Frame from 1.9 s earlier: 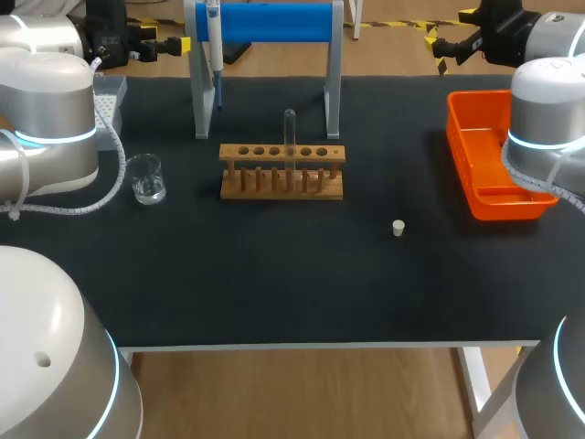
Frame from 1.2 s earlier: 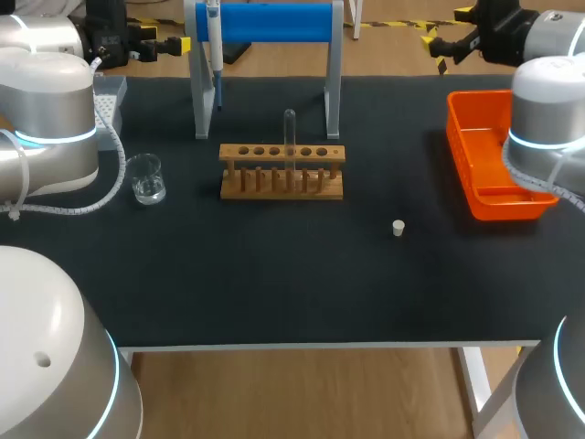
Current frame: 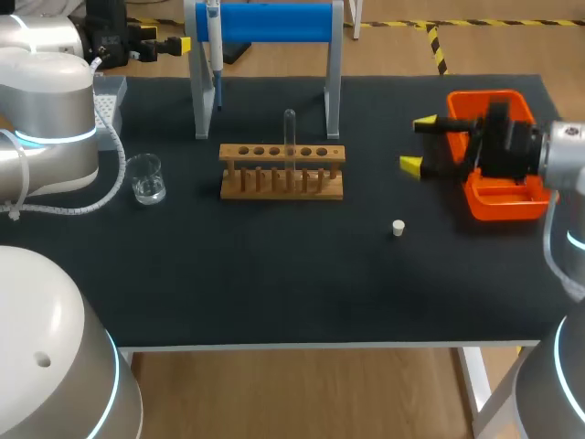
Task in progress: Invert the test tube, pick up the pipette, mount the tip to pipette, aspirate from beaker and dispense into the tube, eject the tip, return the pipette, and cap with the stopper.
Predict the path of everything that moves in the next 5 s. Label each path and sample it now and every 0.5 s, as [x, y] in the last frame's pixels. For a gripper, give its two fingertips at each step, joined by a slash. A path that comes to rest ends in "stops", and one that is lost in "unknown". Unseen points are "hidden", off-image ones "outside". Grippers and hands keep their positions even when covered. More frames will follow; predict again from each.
robot's left gripper: [158, 31]/[188, 41] [158, 31]/[187, 41] [169, 44]/[198, 56] [191, 102]/[219, 124] [208, 128]/[234, 155] stops
robot's right gripper: [398, 158]/[410, 126] [393, 177]/[404, 141] [394, 177]/[405, 142] [394, 177]/[405, 141] [394, 177]/[405, 141] [394, 177]/[405, 141] [385, 170]/[393, 133] [353, 147]/[352, 112] [319, 136]/[314, 104] [300, 138]/[293, 107] [293, 140]/[283, 109]

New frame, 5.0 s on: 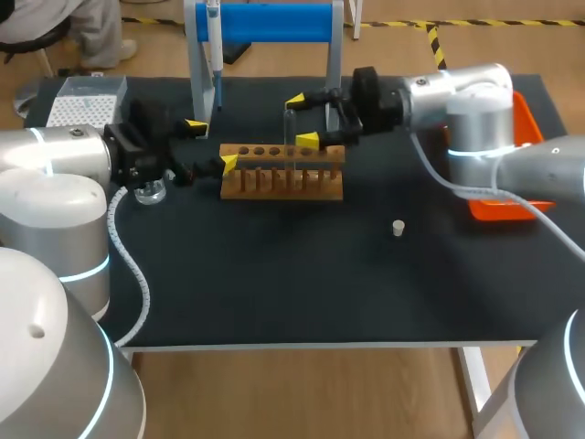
clear glass test tube: [290, 149] [290, 149] [290, 149] [289, 148] [289, 147] [290, 141] [290, 138] [290, 136] [290, 129] [292, 121] [303, 114]
robot's right gripper: [293, 140]/[283, 109] [287, 138]/[278, 110] [282, 141]/[277, 118] [279, 134]/[277, 125] [278, 132]/[277, 125] [278, 125]/[277, 118] [279, 123]/[278, 116] [278, 120]/[277, 113] [279, 114]/[278, 107] [281, 103]/[280, 96] [291, 94]/[290, 86]

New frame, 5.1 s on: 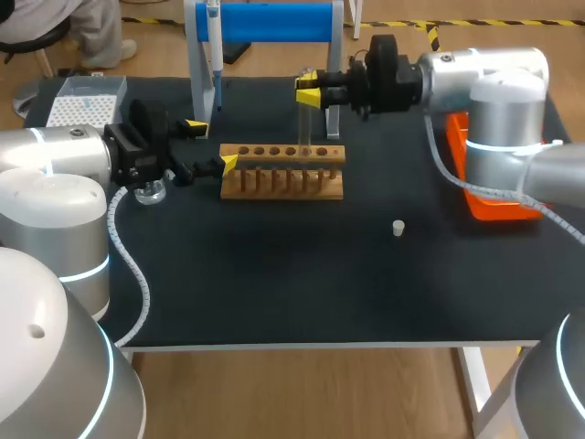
clear glass test tube: [305, 112] [305, 112] [314, 118] [316, 124] [318, 131] stops
robot's left gripper: [208, 129]/[235, 156] [208, 129]/[235, 156] [208, 129]/[235, 156] [208, 129]/[235, 156] [208, 129]/[235, 156] [208, 129]/[235, 156] [208, 129]/[235, 156] [208, 129]/[235, 156] [208, 129]/[235, 156] [227, 121]/[245, 164] [224, 122]/[238, 170]
robot's right gripper: [293, 94]/[292, 86] [294, 95]/[292, 87] [301, 91]/[300, 87] [301, 91]/[300, 93] [299, 97]/[299, 103] stops

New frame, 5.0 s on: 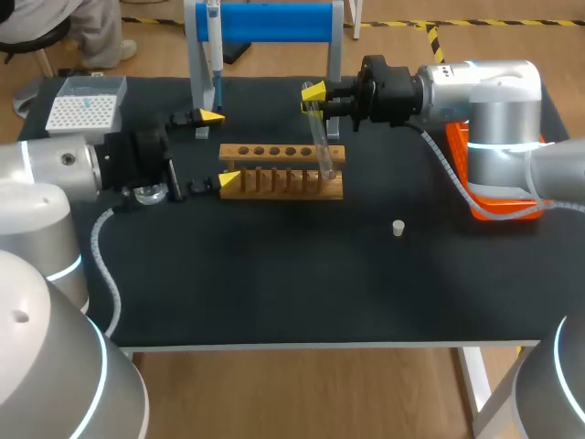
robot's left gripper: [224, 122]/[238, 170] [223, 122]/[237, 170] [225, 120]/[238, 169] [237, 117]/[249, 169] [242, 120]/[254, 171] [276, 124]/[272, 169] [283, 122]/[278, 166] [318, 133]/[311, 172] [330, 128]/[323, 165] [330, 130]/[324, 166] [332, 134]/[326, 164]

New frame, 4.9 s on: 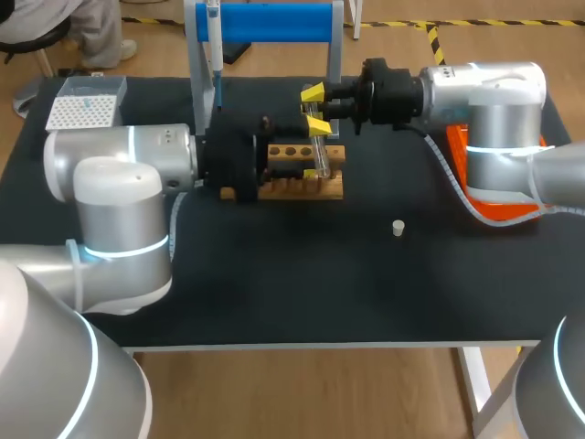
robot's left gripper: [331, 134]/[326, 164] [333, 143]/[330, 157] stops
robot's right gripper: [298, 98]/[298, 107] [298, 98]/[298, 107] [298, 92]/[297, 112] [300, 83]/[299, 120] [342, 102]/[343, 122] [364, 126]/[371, 122] [363, 132]/[370, 118] [343, 155]/[349, 124] [333, 159]/[337, 128] [323, 161]/[329, 131] [325, 171]/[338, 142]

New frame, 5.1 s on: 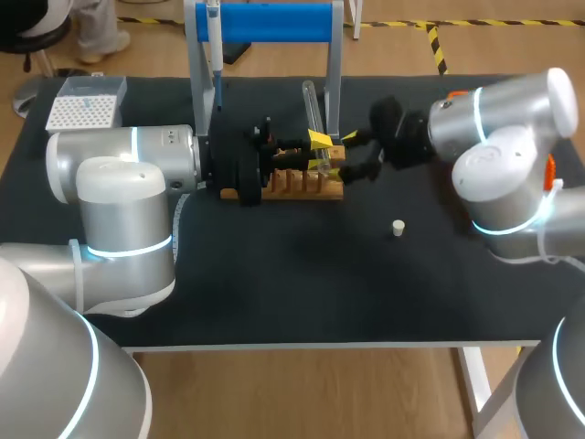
clear glass test tube: [316, 129] [316, 129] [316, 129] [317, 124] [317, 118] [314, 112] [309, 112] [301, 112] [285, 112] [286, 114] [290, 117]
robot's left gripper: [332, 146]/[331, 155] [332, 146]/[331, 155] [332, 146]/[331, 155] [332, 146]/[331, 155] [331, 134]/[330, 144] [327, 110]/[327, 122] [318, 108]/[317, 120] [310, 101]/[310, 113] [298, 83]/[299, 92] stops

